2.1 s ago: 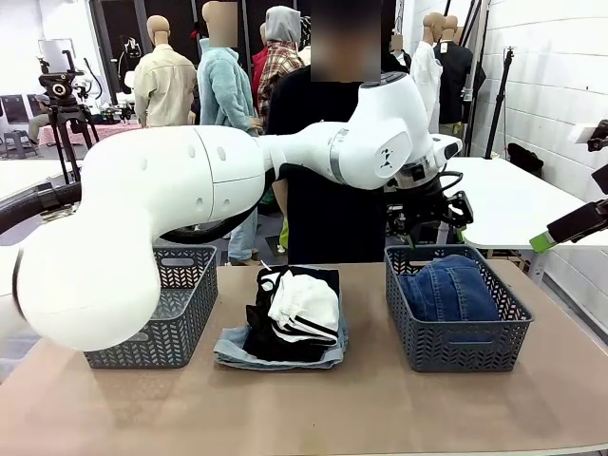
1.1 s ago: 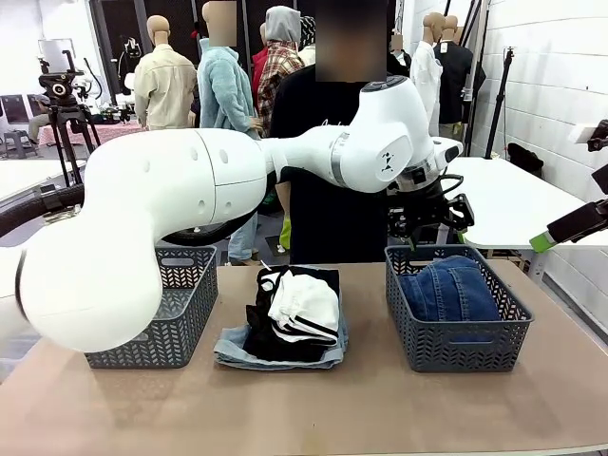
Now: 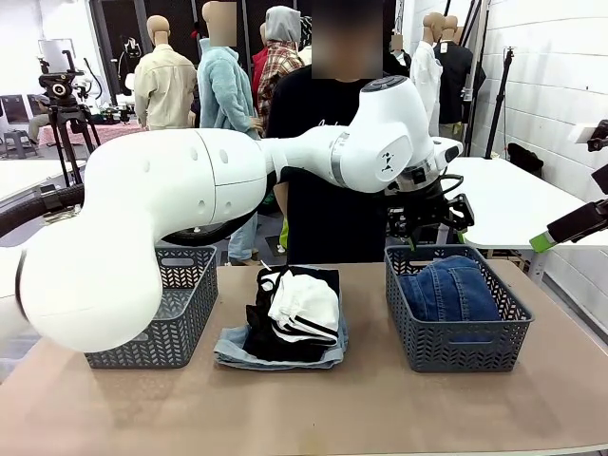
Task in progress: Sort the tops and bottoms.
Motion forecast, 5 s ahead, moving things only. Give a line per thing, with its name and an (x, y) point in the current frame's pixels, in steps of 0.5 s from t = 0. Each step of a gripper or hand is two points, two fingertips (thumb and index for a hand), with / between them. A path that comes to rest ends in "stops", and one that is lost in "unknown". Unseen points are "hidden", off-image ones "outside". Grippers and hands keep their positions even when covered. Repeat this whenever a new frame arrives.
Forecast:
robot's left gripper: (462, 240)/(417, 246) (459, 232)/(415, 235) (389, 207)/(345, 207) (352, 213)/(307, 216) (346, 196)/(303, 200) (246, 194)/(205, 198) (231, 204)/(189, 208) stops
robot's right gripper: (568, 239)/(535, 246) (568, 239)/(535, 246) (568, 239)/(535, 246) (568, 239)/(535, 246) (568, 239)/(535, 246) (568, 239)/(535, 246) (568, 239)/(535, 246) (525, 222)/(496, 228) (372, 223)/(346, 222) (343, 240)/(315, 240) (345, 241)/(317, 241)

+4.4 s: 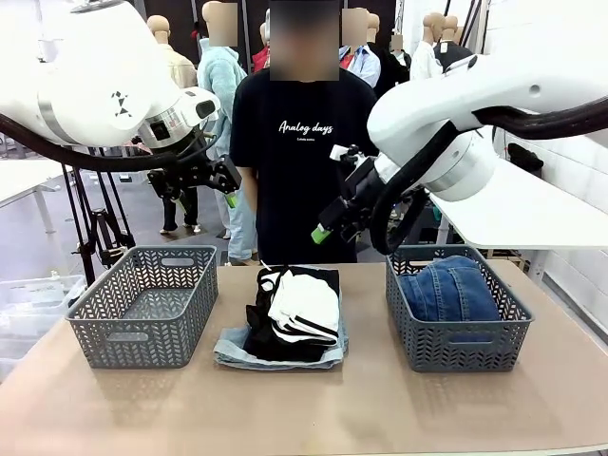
white shorts with black stripes: (300, 305) (300, 305) (300, 305) (300, 305) (300, 305) (300, 305) (300, 306) (300, 306) (300, 305) (302, 290) (307, 276)
robot's right gripper: (343, 238)/(315, 238) (345, 239)/(317, 239) (326, 274)/(295, 279) (320, 275)/(289, 285) (320, 272)/(288, 283) (320, 273)/(287, 283) (320, 288)/(290, 298) (310, 292)/(295, 297) (304, 295)/(302, 295) (307, 267)/(305, 268) (320, 224)/(318, 225)

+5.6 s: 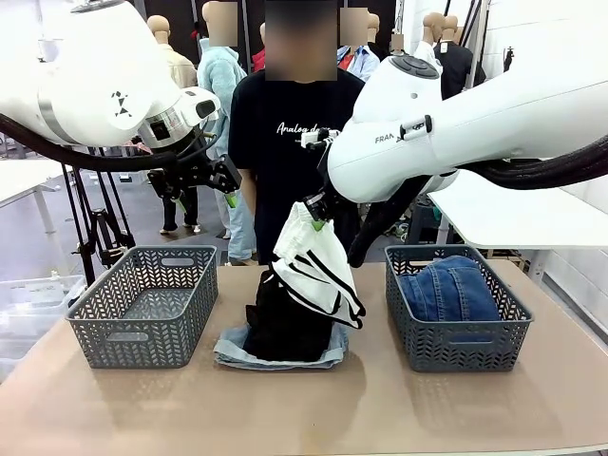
white shorts with black stripes: (314, 266) (314, 266) (314, 266) (314, 266) (314, 266) (314, 266) (314, 266) (314, 266) (318, 262) (342, 240) (392, 212)
hand on the right: outside outside outside outside (371, 266)/(379, 276) (408, 245)/(420, 251) outside outside (433, 184)/(449, 203) (433, 185)/(452, 207) (434, 176)/(467, 203)
robot's right gripper: (319, 225)/(317, 226) (319, 225)/(317, 226) (319, 225)/(317, 226) (319, 225)/(317, 226) (319, 225)/(317, 226) (319, 225)/(317, 226) (319, 225)/(317, 226) (319, 225)/(317, 226) (319, 225)/(317, 226) (347, 192)/(344, 193) (416, 163)/(413, 163)

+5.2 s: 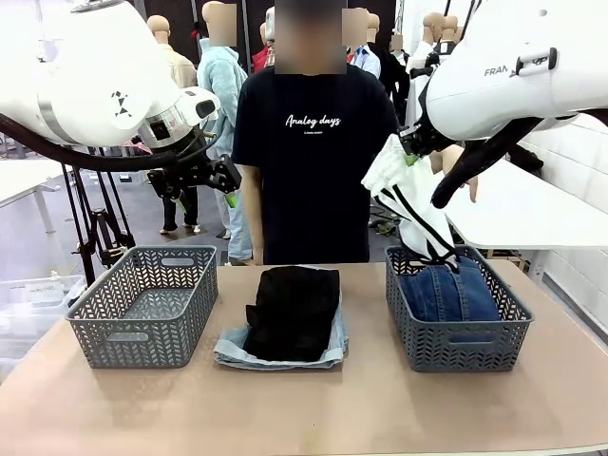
white shorts with black stripes: (412, 200) (406, 207) (436, 270) (437, 273) (439, 287) stops
hand on the right: (435, 172)/(473, 201) (371, 257)/(374, 267) outside outside outside outside outside outside outside outside outside
robot's right gripper: (411, 162)/(408, 162) (409, 167)/(406, 167) (445, 239)/(442, 239) (449, 247)/(446, 246) (449, 273)/(446, 273) (441, 284)/(438, 284) (456, 265)/(442, 264) (476, 254)/(441, 254) stops

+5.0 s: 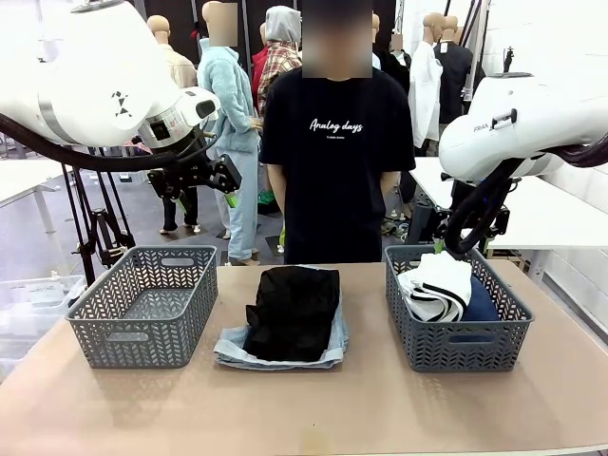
robot's left gripper: (232, 204)/(189, 208) (232, 204)/(189, 208) (232, 204)/(189, 208) (232, 204)/(189, 208) (232, 204)/(189, 208) (232, 204)/(190, 208) (232, 204)/(190, 208) (232, 204)/(190, 208) (273, 242)/(234, 243) (295, 268)/(259, 262) (301, 268)/(264, 264)
robot's right gripper: (480, 251)/(439, 251) (480, 251)/(439, 251) (480, 251)/(439, 251) (480, 251)/(439, 251) (493, 236)/(452, 240) (507, 175)/(467, 181) (459, 190)/(430, 201) (456, 186)/(427, 198) stops

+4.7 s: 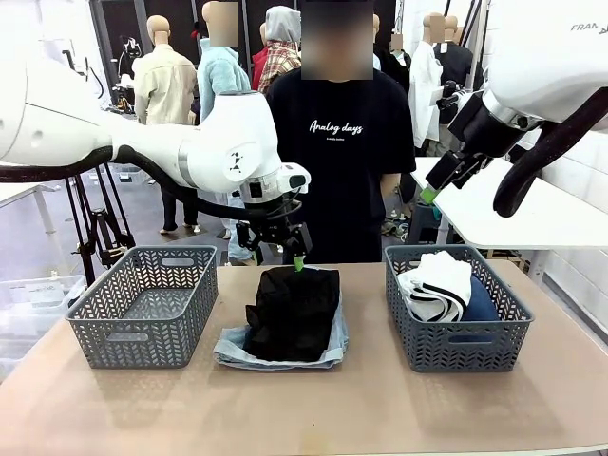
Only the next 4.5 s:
black garment: (293, 314) (293, 314) (293, 314) (293, 314) (293, 314) (293, 314) (293, 314) (292, 311) (289, 297) (289, 291)
robot's left gripper: (298, 268)/(261, 262) (305, 263)/(269, 260) (296, 268)/(261, 267) (289, 274)/(254, 275) (294, 281)/(259, 283) (294, 284)/(267, 286) (287, 285)/(276, 286) (289, 277)/(286, 278) (292, 241)/(289, 242) (291, 231)/(288, 231)

